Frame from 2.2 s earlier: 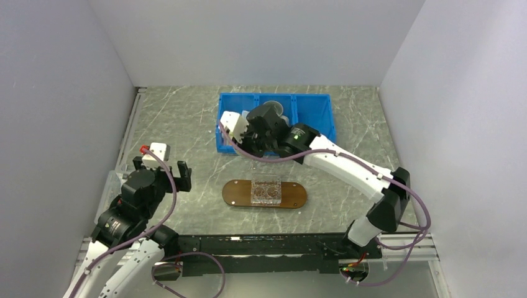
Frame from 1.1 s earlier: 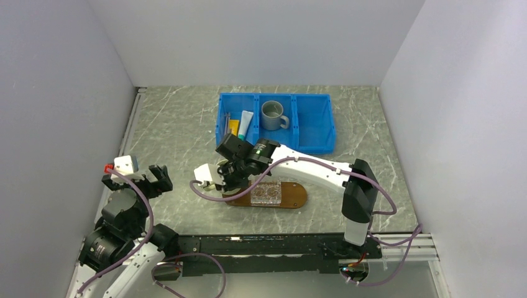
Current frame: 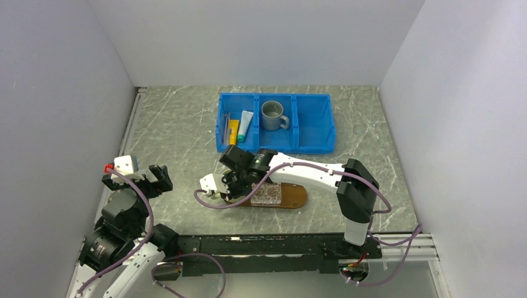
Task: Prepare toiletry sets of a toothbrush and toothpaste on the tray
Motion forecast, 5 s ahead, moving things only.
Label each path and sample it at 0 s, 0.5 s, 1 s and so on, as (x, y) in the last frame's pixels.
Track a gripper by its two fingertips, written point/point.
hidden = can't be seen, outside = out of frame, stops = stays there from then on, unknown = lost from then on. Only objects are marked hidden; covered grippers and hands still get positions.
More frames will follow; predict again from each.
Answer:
robot's right gripper: (235, 198)/(234, 196) (235, 198)/(234, 196) (236, 199)/(235, 197) (236, 199)/(235, 197) (235, 199)/(235, 196) (235, 199)/(234, 193) (235, 195)/(233, 189) (239, 172)/(238, 164) (252, 135)/(255, 127) (262, 126)/(265, 119) (264, 117)/(268, 111)

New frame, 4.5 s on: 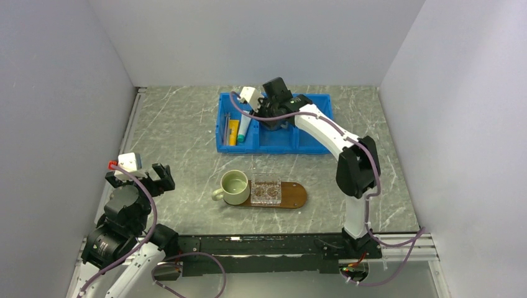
grey mug: (274, 115) (274, 115) (274, 115) (274, 115) (274, 115) (276, 114) hidden hidden hidden (302, 187) (299, 192)
robot's right gripper: (262, 124)/(266, 117) (264, 117)/(267, 111) (264, 120)/(267, 114) (265, 123)/(265, 122) (265, 122)/(265, 122) (265, 117)/(266, 116) (267, 112)/(268, 111) (276, 139)/(276, 138) (289, 167)/(290, 166) (296, 189)/(296, 188) (292, 196)/(293, 195)

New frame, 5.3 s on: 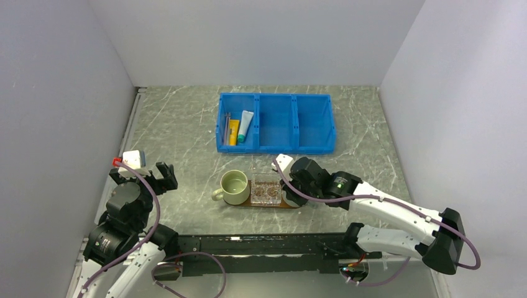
robot's left gripper: (142, 169)/(171, 165) (142, 169)/(171, 165) (142, 169)/(171, 165) (142, 169)/(171, 165) (142, 169)/(171, 165) (142, 169)/(171, 165) (142, 169)/(171, 165) (142, 169)/(171, 165) (142, 169)/(171, 165) (144, 169)/(172, 165) (154, 165)/(182, 164)
robot's right gripper: (288, 196)/(289, 195) (286, 194)/(286, 193) (284, 194)/(285, 194) (284, 195)/(285, 194) (284, 195)/(285, 194) (282, 194)/(285, 192) (282, 193)/(286, 189) (282, 186)/(287, 182) (276, 174)/(281, 169) (259, 156)/(268, 150) (242, 140)/(251, 134)

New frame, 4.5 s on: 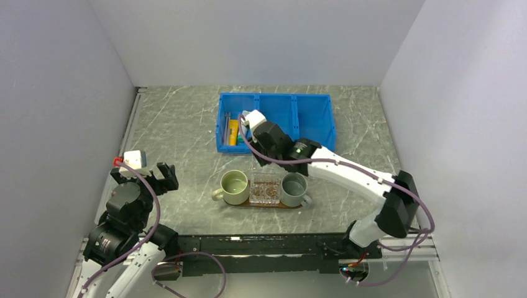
white toothpaste tube with green cap: (245, 125) (245, 125) (245, 125) (245, 125) (245, 125) (245, 125) (245, 126) (244, 127) (243, 122) (243, 97) (245, 117)
robot's left gripper: (144, 169)/(172, 165) (157, 165)/(185, 164) (189, 142)/(214, 146) (222, 118)/(242, 121) (231, 114)/(245, 113) (235, 124)/(246, 122) (240, 131)/(251, 129) (242, 133)/(249, 132) (243, 131)/(248, 131) (239, 106)/(244, 106) (239, 127)/(243, 128)
robot's right gripper: (258, 153)/(266, 148) (242, 140)/(252, 133) (260, 135)/(271, 130) (278, 143)/(290, 139) (286, 155)/(298, 151) (290, 159)/(302, 154) (291, 161)/(303, 156) (291, 163)/(303, 159) (291, 164)/(303, 159) (287, 158)/(299, 154) (280, 156)/(293, 151)

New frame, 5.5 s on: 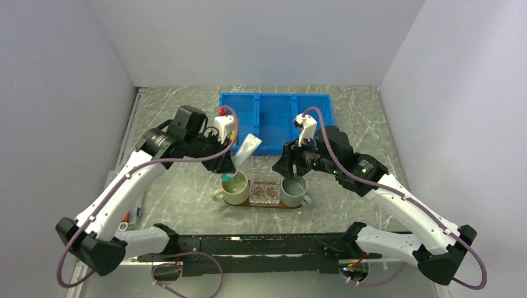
white toothpaste tube with green cap: (242, 156) (241, 170) (239, 180) (240, 184) (239, 185) (239, 186) (246, 182) (255, 176) (265, 171) stops
robot's left gripper: (232, 168)/(235, 170) (229, 183)/(231, 186) (227, 191)/(229, 195) (228, 194)/(230, 198) (227, 195)/(228, 199) (224, 191)/(229, 202) (220, 178)/(230, 200) (211, 168)/(227, 188) (202, 168)/(222, 186) (198, 171)/(219, 186) (197, 171)/(218, 186)
robot's right gripper: (273, 167)/(285, 160) (261, 170)/(270, 164) (246, 166)/(255, 162) (243, 171)/(247, 169) (244, 175)/(245, 175) (244, 177)/(245, 177) (247, 176)/(247, 176) (263, 162)/(264, 161) (268, 166)/(268, 165) stops

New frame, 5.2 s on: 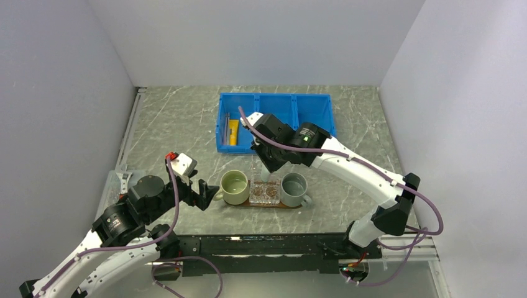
white toothpaste tube with green cap: (267, 167) (268, 170) (270, 175) stops
robot's left gripper: (197, 171)/(219, 186) (197, 171)/(219, 186) (198, 171)/(219, 186) (198, 171)/(219, 186) (198, 171)/(219, 186) (198, 171)/(219, 186) (198, 171)/(220, 186) (202, 170)/(224, 184) (211, 154)/(234, 167) (220, 135)/(242, 142) (225, 130)/(242, 132)
robot's right gripper: (267, 165)/(268, 164) (268, 167)/(269, 167) (270, 171)/(270, 171) (269, 172)/(269, 172) (270, 174)/(270, 174) (270, 174)/(271, 174) (270, 174)/(273, 172) (269, 171)/(275, 167) (277, 160)/(284, 155) (288, 159)/(296, 155) (292, 160)/(298, 157)

